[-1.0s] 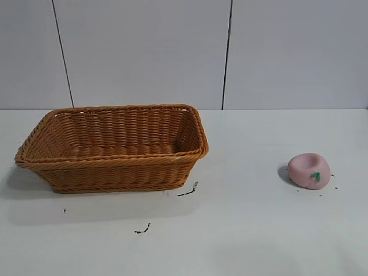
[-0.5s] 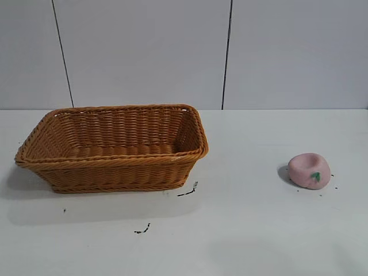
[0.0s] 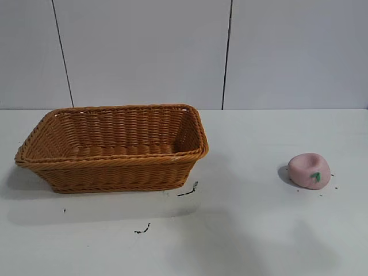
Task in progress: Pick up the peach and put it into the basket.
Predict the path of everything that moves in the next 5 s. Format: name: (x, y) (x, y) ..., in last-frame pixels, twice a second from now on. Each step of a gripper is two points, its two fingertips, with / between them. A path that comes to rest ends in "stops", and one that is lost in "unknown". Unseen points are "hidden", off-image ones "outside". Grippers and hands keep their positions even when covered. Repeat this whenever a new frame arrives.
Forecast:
pink peach with green leaf: (309, 171) (309, 171) (309, 171) (309, 171) (311, 171) (314, 161) (314, 70) (252, 39) (138, 74) (121, 139) (121, 152)
black robot gripper: outside (333, 88)/(367, 87) (298, 139)/(355, 138) (286, 170)/(339, 168) (295, 173)/(330, 170) (308, 159)/(323, 155) (307, 69)/(323, 61) (245, 39)/(261, 31) (133, 75)/(148, 67) (115, 139)/(131, 130) (103, 134)/(150, 120)

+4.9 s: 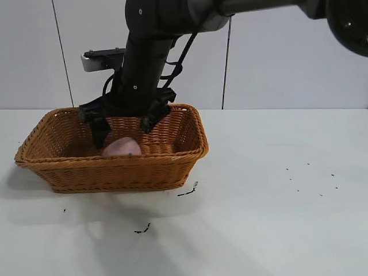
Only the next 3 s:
black robot gripper: (99, 148)/(145, 132) (126, 64)/(178, 59) (251, 58)/(300, 58) (290, 54)/(341, 57) (317, 40)/(366, 41) outside outside

